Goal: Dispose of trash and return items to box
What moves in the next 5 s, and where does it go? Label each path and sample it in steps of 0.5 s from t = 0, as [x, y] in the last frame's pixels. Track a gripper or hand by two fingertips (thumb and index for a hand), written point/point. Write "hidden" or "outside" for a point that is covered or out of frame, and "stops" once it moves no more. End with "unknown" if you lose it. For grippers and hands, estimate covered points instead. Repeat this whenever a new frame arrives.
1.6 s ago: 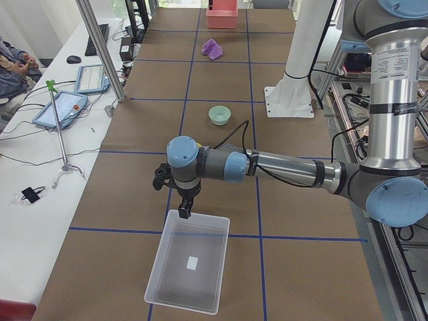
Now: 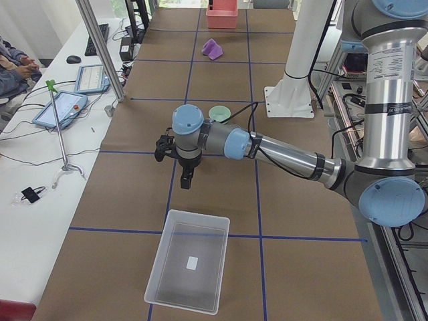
yellow cup: hidden hidden hidden [195, 152] [195, 152] [195, 152] [186, 158] [180, 186] [175, 219] [175, 229] [176, 232]
robot's left gripper: [187, 187]/[193, 166] [185, 162]/[190, 144] [184, 158]/[187, 143] [186, 162]/[189, 147] [188, 166]/[190, 152] [191, 160]/[192, 157] [185, 160]/[185, 159] [169, 199]/[169, 198] [168, 228]/[168, 228] [173, 238]/[173, 237] [174, 241]/[174, 240]

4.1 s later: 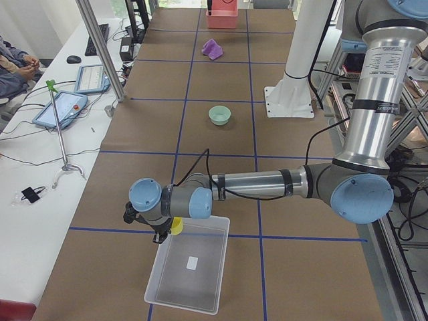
yellow cup: [174, 225] [175, 230] [177, 233] [178, 234] stops
hand on the left: [33, 67]/[37, 69] [33, 67]/[37, 69] [28, 65]/[32, 67] [21, 60]/[25, 62] [14, 55]/[18, 57] [12, 53]/[16, 55] [15, 55]/[20, 58] outside outside outside outside
hand on the right: [31, 63]/[37, 66] [31, 63]/[36, 67] [27, 61]/[32, 64] [21, 56]/[26, 59] [15, 51]/[19, 55] [13, 50]/[17, 53] [15, 52]/[20, 56] [18, 55]/[22, 59] [20, 58]/[24, 62] stops
robot's left gripper: [169, 231]/[169, 231] [173, 239]/[173, 238] [175, 241]/[175, 240] [178, 242]/[178, 242] [179, 243]/[180, 239] [174, 240]/[180, 218] [173, 216]/[179, 193] [193, 173]/[195, 154] [215, 140]/[214, 125] [222, 128]/[221, 115] [221, 127]/[220, 115]

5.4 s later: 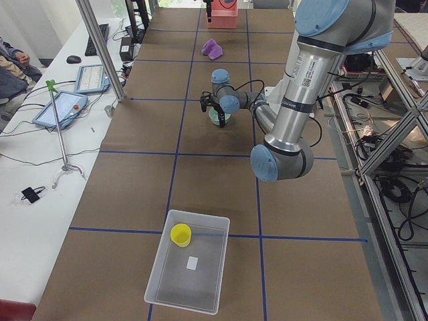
light green bowl: [219, 115] [216, 111] [212, 117] [206, 145] [200, 172] [197, 201] [194, 230] [190, 259] [190, 271] [185, 279] [180, 285]
purple cloth: [212, 49] [212, 49] [212, 49] [212, 49] [212, 49] [211, 44] [210, 40] [209, 35] [210, 15] [217, 6] [224, 2]
robot's left gripper: [221, 128]/[220, 118] [221, 124]/[220, 121] [212, 118]/[212, 118] [203, 148]/[203, 148] [195, 180]/[195, 180] [190, 201]/[190, 200] [180, 248]/[180, 248] [183, 280]/[183, 280] [187, 294]/[187, 293] [186, 297]/[186, 296] [168, 288]/[172, 277]
robot's right gripper: [209, 23]/[209, 18] [209, 23]/[209, 18] [210, 24]/[209, 19] [209, 33]/[209, 28] [211, 44]/[211, 37] [211, 45]/[212, 41] [210, 39]/[210, 39] [208, 27]/[208, 27] [209, 8]/[209, 8] outside outside

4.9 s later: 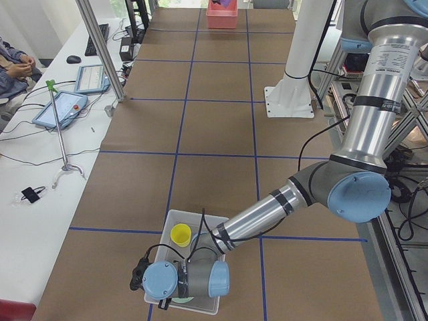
purple cloth: [223, 1] [226, 4] [228, 7] [228, 10] stops
robot's left gripper: [172, 290]/[175, 281] [146, 262]/[155, 236] [142, 236]/[151, 210] [140, 230]/[149, 204] [144, 199]/[152, 174] [168, 184]/[175, 163] [190, 203]/[196, 181] [204, 212]/[209, 189] [205, 218]/[210, 194] [204, 220]/[208, 196] [202, 220]/[207, 197]
robot's right gripper: outside outside outside outside outside outside [208, 1]/outside [208, 4]/outside [210, 6]/[208, 0] stops

